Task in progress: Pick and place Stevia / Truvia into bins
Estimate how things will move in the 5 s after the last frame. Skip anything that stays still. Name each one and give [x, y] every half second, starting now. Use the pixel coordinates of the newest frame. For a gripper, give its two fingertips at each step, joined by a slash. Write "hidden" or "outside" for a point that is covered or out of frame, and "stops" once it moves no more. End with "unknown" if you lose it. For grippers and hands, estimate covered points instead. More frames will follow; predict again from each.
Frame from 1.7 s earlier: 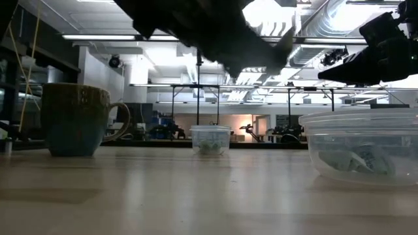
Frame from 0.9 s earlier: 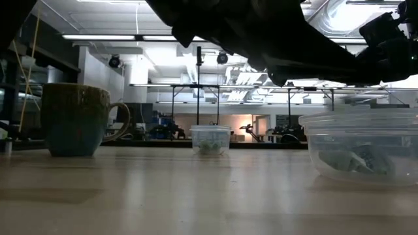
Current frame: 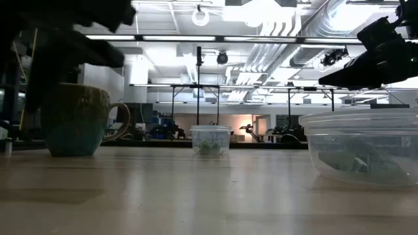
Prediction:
green sweetener packet: hidden hidden hidden hidden [224, 112] [275, 89] [345, 70] [360, 133] [366, 158] stops
robot's left gripper: [37, 109]/outside outside outside outside [111, 151]/[107, 151] [302, 44]/[303, 42] [346, 71]/[347, 69] [305, 84]/[304, 72] [42, 105]/outside outside outside

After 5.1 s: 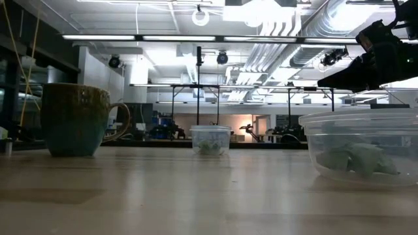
green sweetener packet: hidden hidden hidden hidden [327, 54] [360, 108] [393, 163] stops
robot's left gripper: outside outside outside [229, 10]/[228, 8] [310, 53]/[311, 51] [343, 86]/[350, 82] [273, 51]/[280, 47] [172, 44]/[172, 43] [123, 52]/[123, 51] [104, 57]/[103, 55] [107, 62]/[106, 61]
robot's right gripper: [318, 85]/[318, 85] [318, 85]/[318, 85] [318, 85]/[318, 85] [319, 85]/[318, 85] [318, 86]/[318, 86] [318, 87]/[318, 87] [318, 87]/[318, 87] [318, 87]/[318, 87] [318, 86]/[318, 86] [322, 68]/[322, 68] [323, 51]/[323, 51]

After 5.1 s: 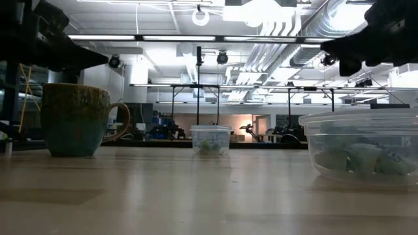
robot's right gripper: [322, 47]/[322, 47] [318, 57]/[318, 57] [324, 60]/[324, 60] stops

